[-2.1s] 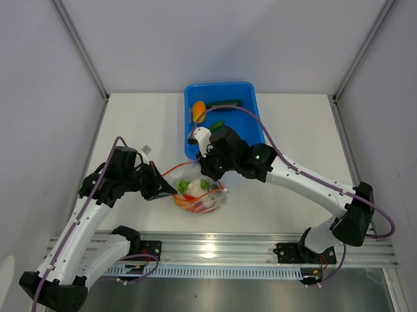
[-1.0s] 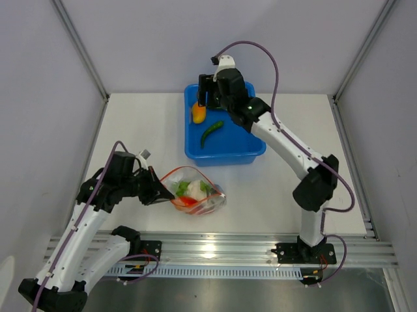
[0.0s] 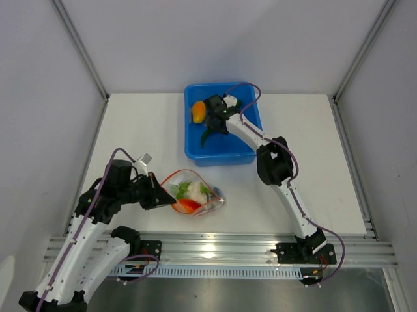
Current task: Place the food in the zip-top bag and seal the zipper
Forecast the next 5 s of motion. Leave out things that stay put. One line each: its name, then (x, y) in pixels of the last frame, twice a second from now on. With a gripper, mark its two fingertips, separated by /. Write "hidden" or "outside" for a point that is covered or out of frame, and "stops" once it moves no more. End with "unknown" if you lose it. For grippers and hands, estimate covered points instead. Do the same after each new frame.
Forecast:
clear zip-top bag with orange zipper: (193, 193) (193, 192) (195, 191) (196, 189) (196, 188) stops
green chili pepper: (210, 132) (212, 132) (217, 126) (212, 124) (192, 152) (187, 171) (190, 182) (194, 191) stops
robot's left gripper: (175, 201)/(175, 201) (177, 199)/(177, 199) (177, 198)/(177, 198) (178, 195)/(178, 195) (178, 191)/(178, 191) (178, 189)/(178, 189) (178, 189)/(178, 189) (177, 188)/(177, 188) (176, 188)/(176, 188) (176, 190)/(176, 190) (176, 191)/(176, 191)
robot's right gripper: (211, 126)/(222, 131) (213, 126)/(218, 128) (217, 122)/(221, 124) (208, 101)/(213, 101) (180, 151)/(183, 147) (177, 170)/(180, 166) (180, 178)/(185, 171) (187, 178)/(195, 169) (213, 123)/(226, 121) (226, 128)/(236, 127) (223, 146)/(227, 146)

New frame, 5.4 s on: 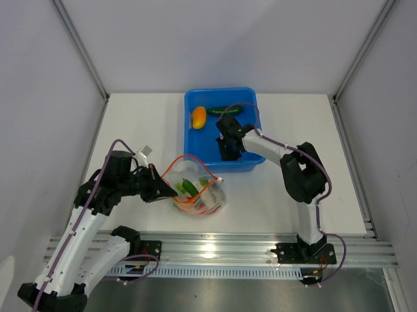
robot's left gripper: (176, 193)/(176, 193) (175, 195)/(175, 195) (176, 196)/(176, 196) (177, 199)/(177, 199) (179, 202)/(179, 202) (180, 204)/(180, 204) (180, 205)/(180, 205) (180, 204)/(180, 204) (180, 194)/(180, 194) (179, 197)/(179, 197) (177, 196)/(177, 196)
robot's right gripper: (225, 163)/(226, 163) (226, 170)/(228, 170) (213, 121)/(225, 126) (213, 116)/(222, 126) (217, 113)/(223, 124) (219, 115)/(223, 123) (219, 116)/(222, 122) (227, 119)/(227, 119) (223, 103)/(228, 107) (214, 109)/(222, 116) (213, 112)/(222, 121)

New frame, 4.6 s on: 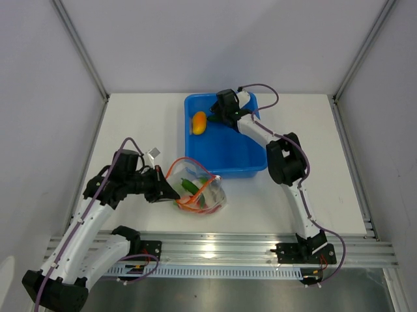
dark green cucumber: (225, 118) (225, 118) (225, 118) (225, 118) (226, 121) (225, 106) (203, 114) (185, 149) (192, 172) (193, 185) (191, 189)
robot's left gripper: (179, 197)/(179, 197) (177, 195)/(177, 195) (176, 196)/(176, 196) (176, 197)/(176, 197) (176, 198)/(176, 198) (177, 195)/(177, 195) (178, 189)/(178, 189) (179, 184)/(179, 184) stops
robot's right gripper: (214, 109)/(221, 116) (213, 111)/(222, 121) (218, 114)/(226, 124) (221, 116)/(226, 123) (222, 119)/(227, 126) (225, 105)/(231, 110) (199, 108)/(205, 106) (183, 160)/(188, 154) (196, 181)/(200, 174) (197, 193)/(201, 184) (194, 183)/(203, 168)

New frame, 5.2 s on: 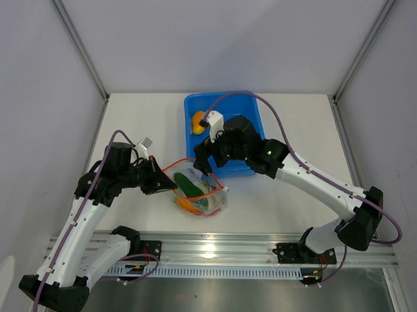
orange-yellow mango: (199, 122) (199, 122) (199, 122) (199, 122) (198, 122) (199, 122) (200, 122) (203, 112) (196, 126) (190, 171) (192, 177)
robot's left gripper: (176, 186)/(176, 186) (176, 187)/(176, 187) (174, 190)/(174, 190) (173, 194)/(173, 194) (173, 196)/(173, 196) (173, 197)/(173, 197) (174, 199)/(174, 199) (174, 195)/(174, 195) (175, 187)/(175, 187) (175, 185)/(175, 185) (177, 181)/(177, 181)
robot's right gripper: (195, 165)/(210, 149) (197, 112)/(218, 110) (202, 114)/(217, 119) (197, 123)/(209, 127) (194, 124)/(205, 127) (194, 125)/(206, 128) (195, 126)/(205, 128) (202, 113)/(212, 114) (192, 128)/(203, 123) (194, 182)/(202, 172) (196, 188)/(205, 177)

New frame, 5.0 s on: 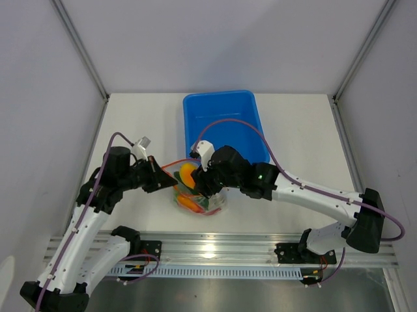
clear zip-top bag with orange zipper: (196, 187) (196, 187) (196, 187) (197, 186) (197, 184) (200, 186) (202, 189) (202, 190) (202, 191) (201, 194) (200, 197)
green chili pepper: (196, 196) (196, 196) (196, 196) (197, 196) (199, 192) (202, 194) (202, 199) (201, 200) (201, 201) (201, 201) (205, 200)
dark green cucumber: (190, 187) (190, 187) (190, 189) (191, 190) (192, 189) (194, 192) (196, 196) (195, 197) stops
orange-yellow mango: (192, 177) (194, 178) (196, 180) (196, 179) (197, 176) (201, 179) (203, 184) (202, 185) stops
robot's left gripper: (177, 181)/(177, 181) (177, 183)/(177, 183) (178, 183)/(178, 183) (179, 183)/(179, 183) (177, 182)/(177, 182) (175, 185)/(175, 185) (176, 158)/(183, 169) (203, 157)/(208, 180) (211, 162)/(214, 186) (215, 175)/(216, 196) (213, 185)/(213, 186)
robot's right gripper: (196, 188)/(205, 177) (213, 184)/(233, 166) (224, 200)/(238, 183) (217, 193)/(221, 186) (218, 177)/(218, 177) (220, 182)/(220, 182) (219, 186)/(219, 186) (217, 187)/(217, 187) (216, 187)/(216, 187) (217, 185)/(217, 185) (218, 183)/(219, 182)

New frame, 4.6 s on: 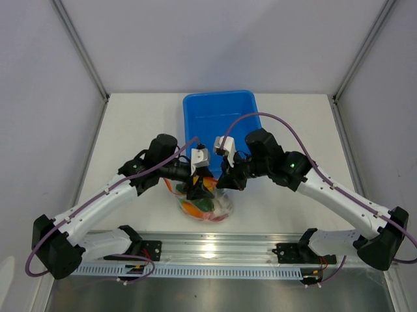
robot's left gripper: (213, 178)/(214, 196) (212, 187)/(212, 187) (211, 188)/(211, 188) (210, 189)/(210, 189) (210, 189)/(210, 189) (208, 182)/(212, 194) (220, 174)/(221, 182) (223, 180)/(224, 188) (225, 186)/(225, 186) (222, 184)/(222, 184) (217, 187)/(217, 187)
robot's right gripper: (217, 184)/(217, 184) (217, 185)/(219, 179) (226, 189)/(232, 179) (220, 185)/(221, 183) (220, 190)/(221, 187) (220, 188)/(220, 188) (219, 191)/(219, 191) (220, 191)/(220, 191) (220, 191)/(220, 191) (220, 187)/(220, 187) (219, 192)/(219, 190)

